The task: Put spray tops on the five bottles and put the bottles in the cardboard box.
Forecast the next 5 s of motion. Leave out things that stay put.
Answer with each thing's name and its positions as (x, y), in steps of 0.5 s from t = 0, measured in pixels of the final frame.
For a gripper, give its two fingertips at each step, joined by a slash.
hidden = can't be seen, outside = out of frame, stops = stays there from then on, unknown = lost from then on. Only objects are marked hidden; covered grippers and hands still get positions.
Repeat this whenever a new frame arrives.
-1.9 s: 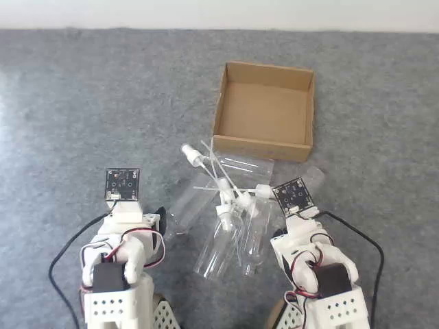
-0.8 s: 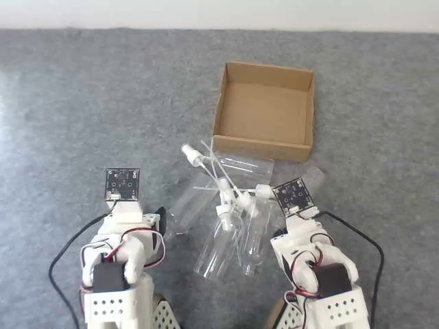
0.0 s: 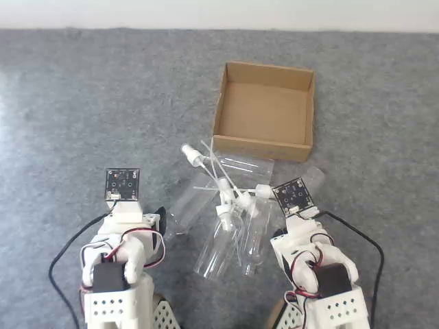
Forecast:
clear plastic bottle: (300, 193) (300, 193) (300, 193) (302, 191) (306, 188) (310, 184) (313, 184) (317, 189) (318, 190) hidden (317, 202)
clear plastic bottle: (256, 236) (256, 236) (256, 236) (260, 236) (268, 237) (275, 238) stops
clear plastic bottle: (221, 245) (221, 245) (221, 245) (223, 245) (227, 246) (231, 246) stops
left gripper: (133, 208)/(163, 208) (133, 208)/(163, 208) (133, 208)/(163, 208) (133, 205)/(159, 205) (134, 202)/(152, 202) (135, 198)/(145, 198) stops
right gripper: (278, 228)/(289, 221) (278, 228)/(289, 221) (278, 228)/(289, 221) (285, 224)/(297, 219) (296, 219)/(310, 215) (308, 214)/(323, 211) (318, 201)/(329, 199) (320, 196)/(330, 194) (311, 193)/(328, 188) (299, 190)/(324, 184) (296, 194)/(325, 188)

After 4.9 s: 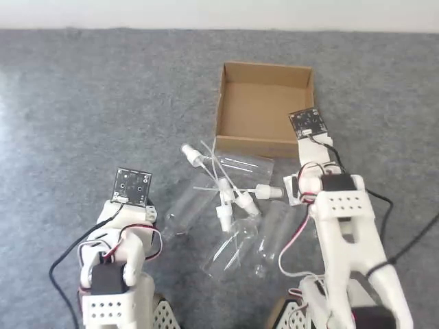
clear plastic bottle: (317, 202) (318, 199) (317, 203) (331, 213) (330, 211) (323, 197) (322, 189) (331, 193) (339, 197) (345, 206) (346, 208)
right gripper: (295, 194)/(324, 187) (300, 196)/(328, 191) (302, 198)/(329, 193) (317, 201)/(344, 201) (320, 193)/(346, 202) (322, 179)/(342, 195) (327, 171)/(342, 193) (334, 175)/(348, 198) (342, 179)/(355, 203) (343, 178)/(360, 207) (356, 175)/(370, 202)

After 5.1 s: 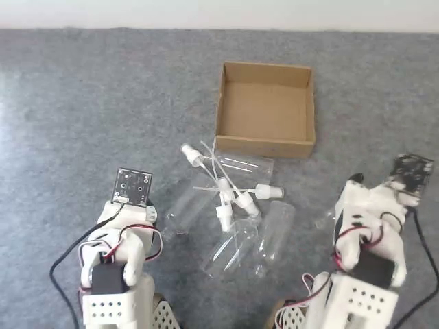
clear plastic bottle: (346, 208) (346, 208) (346, 208) hidden hidden hidden hidden hidden hidden hidden (390, 262)
right gripper: (359, 174)/(372, 201) (358, 192)/(375, 198) (356, 210)/(379, 195) (352, 225)/(375, 204) (346, 240)/(369, 216) (351, 249)/(375, 227) (352, 248)/(377, 229) (353, 246)/(378, 229) (361, 251)/(385, 234) (369, 256)/(392, 240) (373, 260)/(396, 244)

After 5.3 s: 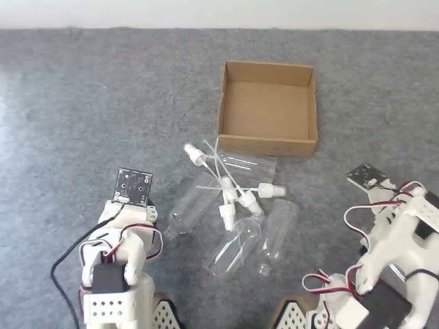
clear plastic bottle: (390, 262) (390, 264) (374, 249) (350, 221) (333, 213) (331, 208) hidden (329, 202) (328, 205) (310, 202) (281, 194)
right gripper: (373, 262)/(396, 245) (373, 262)/(396, 245) (356, 246)/(379, 230) (329, 221)/(354, 205) (313, 215)/(338, 199) (307, 212)/(333, 193) (303, 214)/(330, 190) (303, 216)/(330, 191) (309, 213)/(335, 194) (294, 206)/(321, 191) (263, 198)/(293, 183)

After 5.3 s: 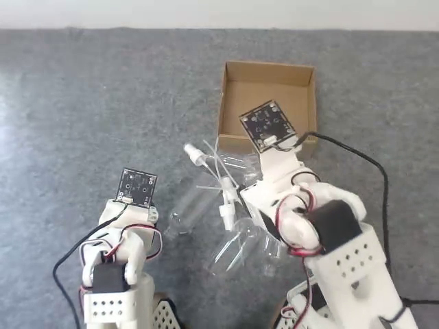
clear plastic bottle: (264, 189) (255, 177) (249, 167) (250, 166) (246, 165) (241, 162) (235, 157) (223, 157) (240, 150) (272, 147) (288, 151)
left gripper: (138, 197)/(145, 198) (138, 197)/(145, 198) (138, 197)/(145, 198) (138, 197)/(145, 198) (145, 183)/(159, 186) (153, 167)/(176, 170) (171, 173)/(215, 186) (183, 167)/(222, 182) (179, 173)/(221, 186) (143, 166)/(187, 169) (143, 170)/(187, 176)
right gripper: (245, 193)/(276, 179) (232, 171)/(268, 159) (226, 157)/(265, 146) (227, 155)/(263, 141) (228, 150)/(264, 141) (228, 143)/(265, 141) (224, 138)/(260, 136) (215, 143)/(252, 141) (235, 134)/(270, 136) (261, 127)/(298, 129) (279, 134)/(313, 138)

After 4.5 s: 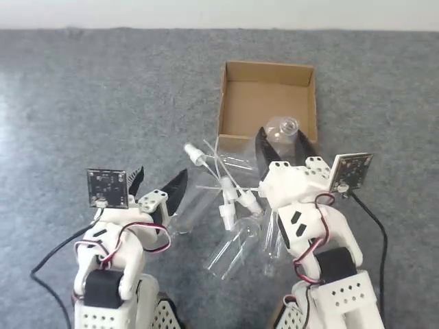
clear plastic bottle: (272, 147) (288, 151) (321, 151) (353, 151) (368, 154) stops
left gripper: (143, 166)/(187, 169) (143, 170)/(187, 176) (169, 172)/(209, 183) (195, 175)/(231, 190) (218, 180)/(247, 202) (235, 180)/(259, 205) (248, 182)/(268, 204) (255, 184)/(271, 204) (259, 186)/(271, 204) (261, 187)/(273, 204) (262, 188)/(276, 205)
right gripper: (261, 127)/(298, 129) (279, 134)/(313, 138) (314, 133)/(347, 143) (348, 131)/(380, 147) (364, 133)/(394, 152) stops

